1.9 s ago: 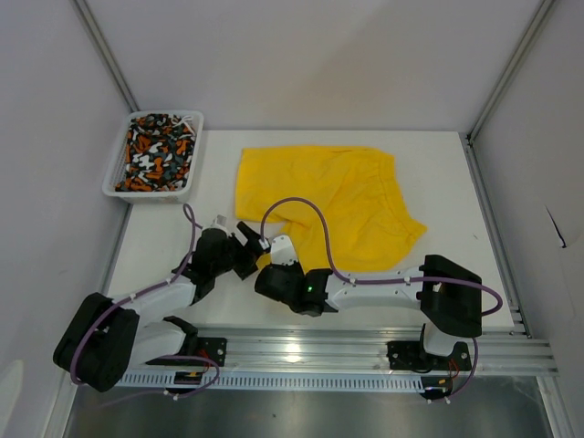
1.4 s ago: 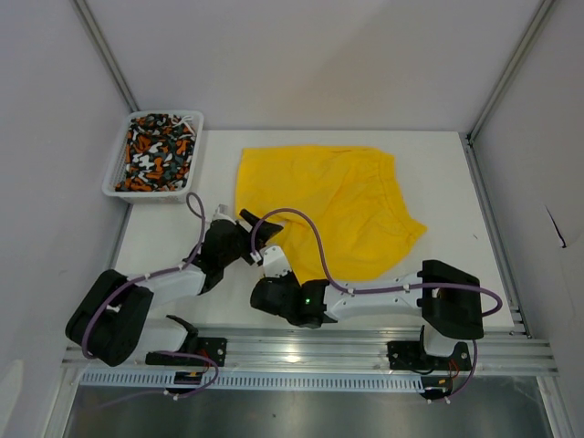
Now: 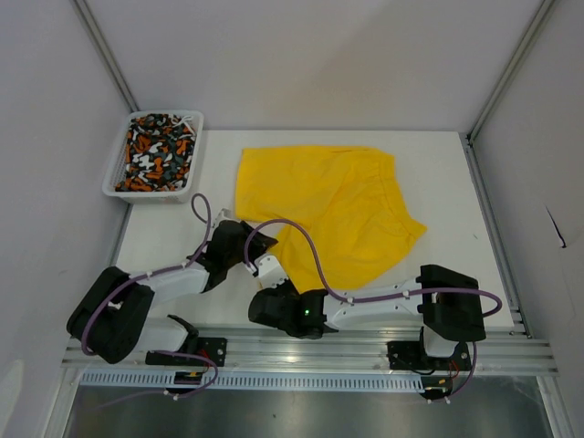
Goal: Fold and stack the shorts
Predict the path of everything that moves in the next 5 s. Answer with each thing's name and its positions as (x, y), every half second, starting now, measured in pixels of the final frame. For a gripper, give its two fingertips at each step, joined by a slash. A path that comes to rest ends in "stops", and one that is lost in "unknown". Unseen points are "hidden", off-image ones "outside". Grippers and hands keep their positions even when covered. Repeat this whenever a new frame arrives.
robot's left gripper: (270, 247)/(275, 241) (271, 248)/(271, 248) (266, 228)/(266, 228) (259, 222)/(261, 220) (247, 211)/(250, 208) (231, 220)/(240, 214) (250, 251)/(277, 249) (252, 274)/(281, 282) (263, 277)/(290, 291) (271, 291)/(295, 314) (275, 304)/(280, 310)
robot's right gripper: (280, 291)/(280, 291) (281, 292)/(281, 292) (282, 291)/(282, 291) (282, 298)/(282, 298) (268, 313)/(279, 303) (296, 271)/(320, 264) (401, 228)/(422, 250) (410, 230)/(425, 254) (418, 228)/(423, 238) (420, 231)/(420, 231) (420, 231)/(420, 231)

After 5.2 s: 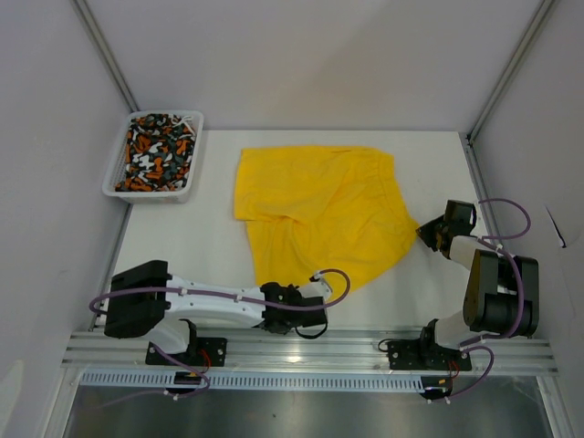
yellow shorts: (320, 218) (319, 217) (319, 216) (318, 215) (318, 214) (320, 215) (328, 221) (346, 233) (364, 245) (358, 244) (353, 242)
robot's left gripper: (278, 309)/(281, 313) (273, 300)/(276, 302) (278, 304)/(289, 316) (277, 299)/(291, 312) (276, 295)/(291, 305) (286, 292)/(286, 292) (295, 330)/(295, 330) (304, 375)/(304, 375) (315, 351)/(325, 367) (316, 345)/(324, 365) (329, 345)/(338, 368)
robot's right gripper: (419, 231)/(419, 231) (418, 231)/(418, 231) (417, 231)/(417, 231) (417, 231)/(417, 231) (417, 231)/(417, 231) (416, 231)/(416, 231) (425, 235)/(425, 235) (456, 238)/(456, 238) (466, 234)/(466, 234) (452, 227)/(452, 227) (448, 227)/(448, 227)

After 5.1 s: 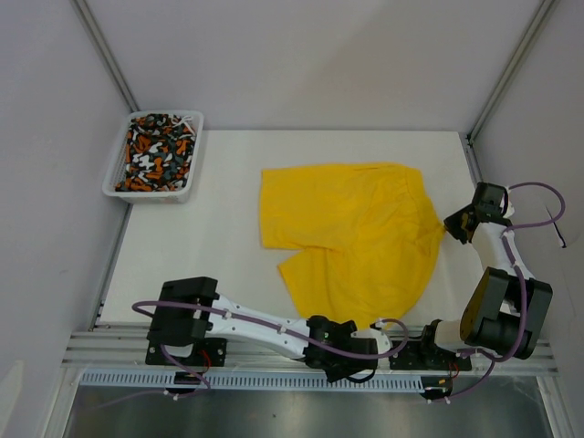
yellow shorts: (352, 242) (352, 242) (350, 241) (344, 236) (339, 232) (336, 229) (335, 229) (335, 229) (334, 228) (332, 227) (331, 223)
robot's left gripper: (330, 345)/(338, 368) (324, 336)/(332, 351) (331, 348)/(331, 348) (313, 329)/(325, 347) (298, 297)/(314, 311) (296, 295)/(312, 310) (319, 337)/(323, 345) (303, 328)/(309, 337) (303, 326)/(311, 340) (302, 320)/(311, 334) (301, 310)/(310, 323)
robot's right gripper: (448, 227)/(448, 227) (448, 227)/(448, 227) (447, 228)/(447, 228) (443, 226)/(443, 226) (437, 221)/(437, 221) (436, 226)/(436, 226) (435, 228)/(435, 228) stops

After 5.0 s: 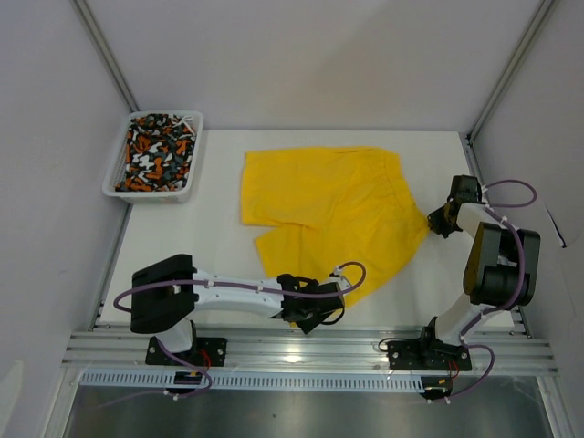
yellow shorts: (331, 223) (331, 222) (330, 222) (332, 225) (334, 230) (344, 236) (355, 231) (344, 225) (338, 215) (340, 212) (343, 211)
robot's left gripper: (300, 309)/(310, 322) (303, 313)/(310, 324) (306, 312)/(315, 325) (312, 323)/(312, 323) (314, 335)/(314, 335) (340, 338)/(340, 338) (318, 282)/(318, 282) (287, 227)/(287, 227) (265, 193)/(265, 193) (269, 193)/(269, 193) (283, 246)/(283, 246)
robot's right gripper: (432, 227)/(432, 227) (432, 224)/(432, 224) (431, 226)/(431, 226) (433, 228)/(433, 228) (441, 224)/(441, 224) (462, 203)/(462, 203) (466, 185)/(466, 185) (448, 168)/(448, 168) (430, 157)/(430, 157) (432, 154)/(432, 154) (467, 202)/(467, 202)

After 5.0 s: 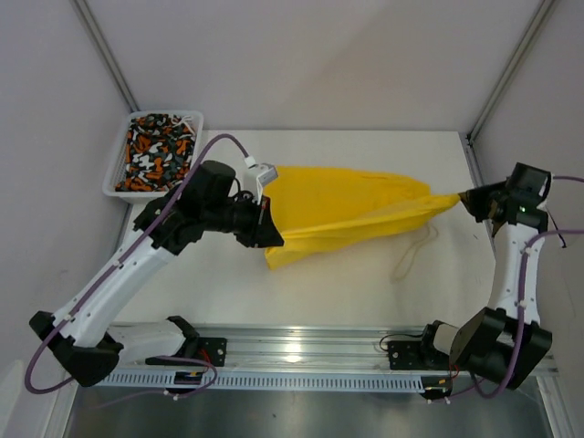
yellow shorts: (342, 209) (351, 225) (351, 218) (347, 213) (345, 211) (324, 214) (285, 226) (270, 229) (266, 227) stops
robot's left gripper: (282, 241)/(282, 241) (286, 190)/(286, 190) (281, 181)/(281, 181) (255, 189)/(270, 187) (259, 187)/(286, 187) (262, 211)/(289, 212) (257, 210)/(285, 213) (305, 232)/(332, 248) (317, 236)/(344, 253) (320, 240)/(345, 256) (334, 245)/(356, 261)
robot's right gripper: (463, 196)/(463, 196) (472, 199)/(472, 199) (455, 172)/(455, 172) (426, 151)/(432, 167) (450, 149)/(465, 170) (401, 193)/(420, 206) (345, 247)/(368, 253) (362, 269)/(373, 276) (355, 269)/(364, 275) (356, 270)/(356, 270) (359, 267)/(359, 267)

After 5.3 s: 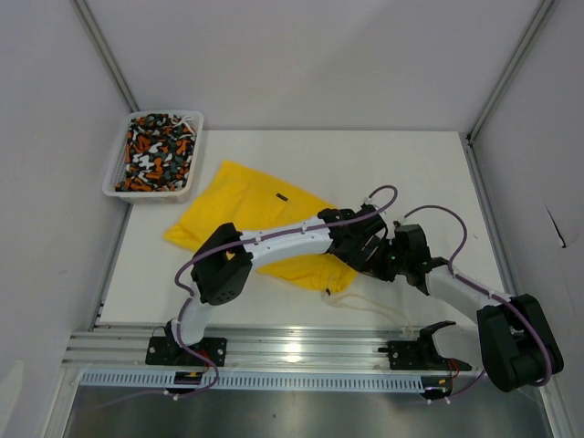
robot's left gripper: (334, 247)/(354, 263) (334, 251)/(350, 265) (341, 258)/(347, 263) (337, 259)/(338, 260) (331, 274)/(332, 276) (336, 294)/(338, 295) (329, 267)/(341, 278) (315, 236)/(335, 247) (320, 236)/(339, 245) (322, 238)/(340, 247) (316, 246)/(334, 250)
robot's right gripper: (359, 269)/(359, 269) (359, 270)/(359, 270) (361, 268)/(361, 268) (362, 265)/(362, 265) (364, 250)/(364, 250) (364, 244)/(364, 244) (368, 230)/(377, 239) (369, 237)/(378, 246) (349, 239)/(362, 250) (344, 238)/(354, 252) (335, 244)/(341, 259)

